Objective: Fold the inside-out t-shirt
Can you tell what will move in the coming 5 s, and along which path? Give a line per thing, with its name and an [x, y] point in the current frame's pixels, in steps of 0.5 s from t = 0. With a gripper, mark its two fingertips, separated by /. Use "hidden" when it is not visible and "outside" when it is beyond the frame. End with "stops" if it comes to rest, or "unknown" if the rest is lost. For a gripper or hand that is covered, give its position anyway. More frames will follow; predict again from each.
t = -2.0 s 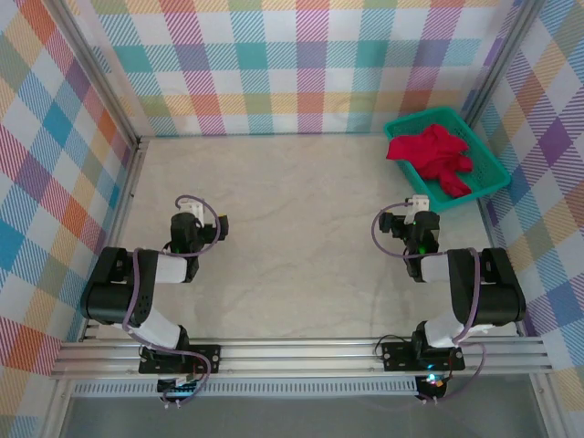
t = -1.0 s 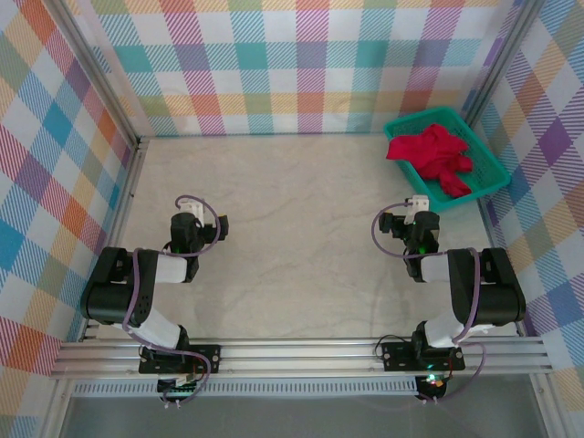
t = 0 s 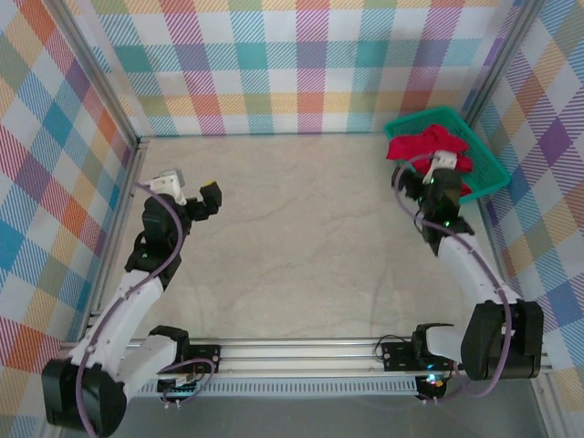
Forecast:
red t-shirt: [433, 157] [433, 157] [433, 157] [433, 159] [432, 168] [427, 174] [411, 165] [343, 159] [308, 210] [304, 210] [302, 210]
green plastic basket: [446, 157] [446, 157] [446, 157] [445, 158] [444, 160] [432, 172] [428, 176] stops
robot's left gripper: [179, 190]/[212, 184] [173, 247]/[201, 230] [177, 244]/[203, 227] [184, 246]/[210, 229] [184, 246]/[209, 228] [184, 245]/[209, 227] [193, 243]/[219, 228] [196, 242]/[223, 228] [197, 243]/[223, 229] [247, 239]/[272, 233] [265, 232]/[278, 230]
robot's right gripper: [403, 169]/[436, 177] [408, 149]/[429, 172] [415, 142]/[428, 168] [413, 155]/[413, 156] [421, 155]/[421, 156] [434, 152]/[435, 153] [421, 119]/[421, 120] [339, 58]/[340, 58] [270, 143]/[284, 148] [318, 208]/[335, 211] [328, 238]/[339, 240]

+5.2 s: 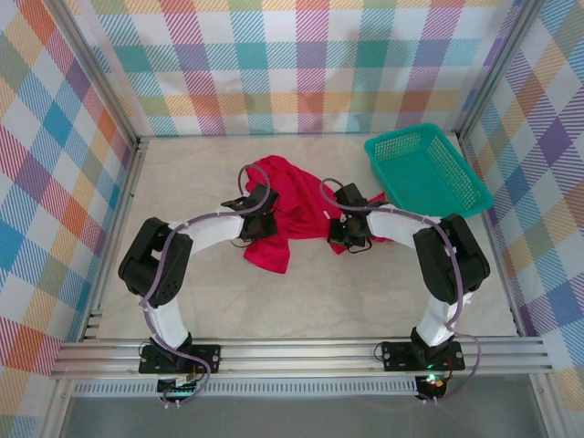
red t-shirt: [301, 210] [295, 208] [288, 207] [281, 210] [275, 216] [275, 216] [274, 216] [274, 214] [263, 192] [235, 169] [244, 195]
robot's left gripper: [263, 230]/[265, 229] [224, 208]/[226, 207] [185, 186]/[186, 186] [180, 208]/[190, 200] [192, 257]/[211, 242] [192, 251]/[212, 236] [180, 251]/[200, 237] [182, 244]/[188, 239] [177, 189]/[177, 189] [113, 102]/[114, 102] [140, 94]/[140, 93]
robot's right gripper: [335, 240]/[335, 240] [346, 184]/[347, 184] [374, 152]/[375, 152] [346, 154]/[365, 159] [328, 234]/[345, 238] [324, 242]/[340, 246] [325, 253]/[344, 257] [332, 258]/[332, 258] [330, 183]/[330, 183] [357, 121]/[358, 121] [358, 120]/[358, 120]

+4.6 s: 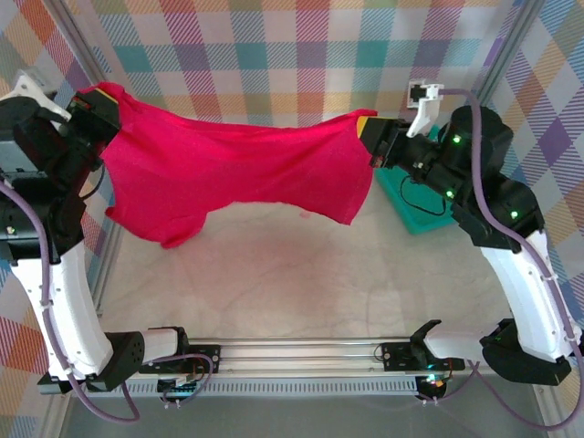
red t-shirt: [228, 166] [248, 203] [252, 226] [253, 234] [260, 230] [266, 229] [268, 232] [270, 234] [270, 232] [269, 225] [269, 218]
robot's left gripper: [105, 97]/[105, 96] [160, 102]/[161, 101] [187, 175]/[213, 156] [197, 239]/[222, 222] [225, 187]/[250, 176] [200, 187]/[228, 177] [191, 186]/[212, 172] [190, 182]/[212, 167] [214, 221]/[237, 207] [227, 180]/[248, 166] [218, 203]/[240, 195]
robot's right gripper: [362, 119]/[362, 119] [355, 129]/[356, 129] [327, 173]/[341, 176] [318, 211]/[330, 213] [319, 256]/[331, 259] [313, 231]/[325, 234] [324, 245]/[335, 248] [331, 253]/[345, 255] [301, 208]/[314, 211] [304, 174]/[313, 178] [311, 205]/[322, 208]

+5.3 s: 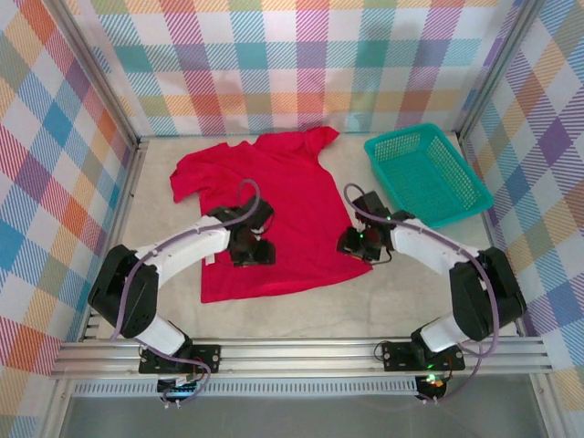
robot's left gripper: [250, 262]/[268, 261] [262, 282]/[274, 282] [266, 281]/[266, 281] [259, 272]/[272, 272] [270, 283]/[283, 285] [274, 281]/[274, 281] [270, 281]/[282, 282] [275, 280]/[276, 281] stops
robot's right gripper: [340, 249]/[352, 253] [342, 253]/[353, 258] [342, 252]/[353, 257] [332, 259]/[344, 262] stops

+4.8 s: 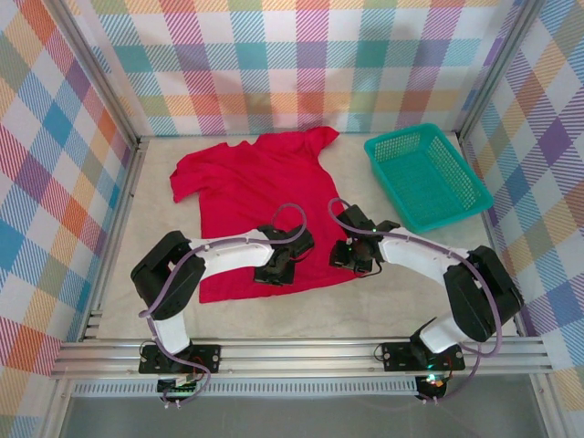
robot's left gripper: [273, 281]/[274, 281] [279, 272]/[279, 272] [300, 260]/[300, 260] [296, 260]/[297, 260] [296, 259]/[297, 259] [293, 258]/[294, 258] [287, 244]/[287, 244] [264, 198]/[265, 198] [270, 213]/[270, 212] [270, 207]/[270, 206] [278, 187]/[278, 187]
robot's right gripper: [334, 263]/[346, 266] [334, 262]/[346, 265] [327, 284]/[336, 289] [306, 268]/[313, 273] [304, 262]/[310, 267] [306, 264]/[306, 264] [308, 273]/[309, 274] [326, 298]/[327, 299] [300, 266]/[304, 268] [284, 242]/[286, 243] [256, 218]/[264, 220]

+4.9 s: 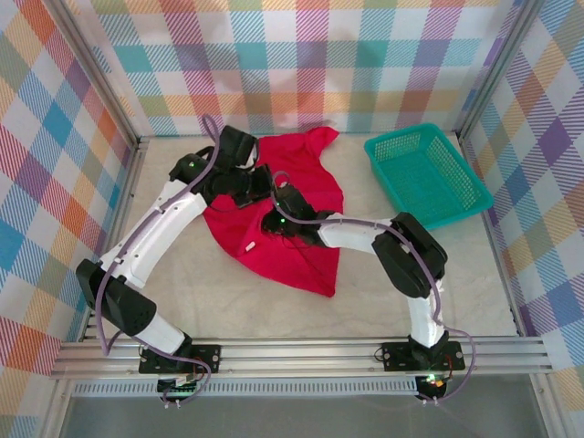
red t-shirt: [274, 209] [276, 210] [277, 210] [271, 209] [265, 207] [275, 213] [292, 222] [294, 218] [285, 213] [285, 226] [287, 236]
robot's left gripper: [273, 193]/[274, 193] [277, 186]/[277, 186] [276, 196]/[277, 196] [281, 194]/[281, 194] [287, 171]/[288, 171] [238, 206]/[249, 198] [251, 264]/[263, 256] [276, 258]/[277, 258] [270, 232]/[270, 232] [235, 235]/[235, 235] [229, 234]/[246, 221]
robot's right gripper: [258, 219]/[265, 221] [286, 236]/[293, 238] [324, 216]/[331, 219] [280, 227]/[285, 229] [229, 196]/[250, 208] [261, 214]/[276, 226] [274, 217]/[290, 230] [277, 215]/[296, 230] [263, 210]/[273, 217] [288, 225]/[289, 226] [298, 231]/[299, 231]

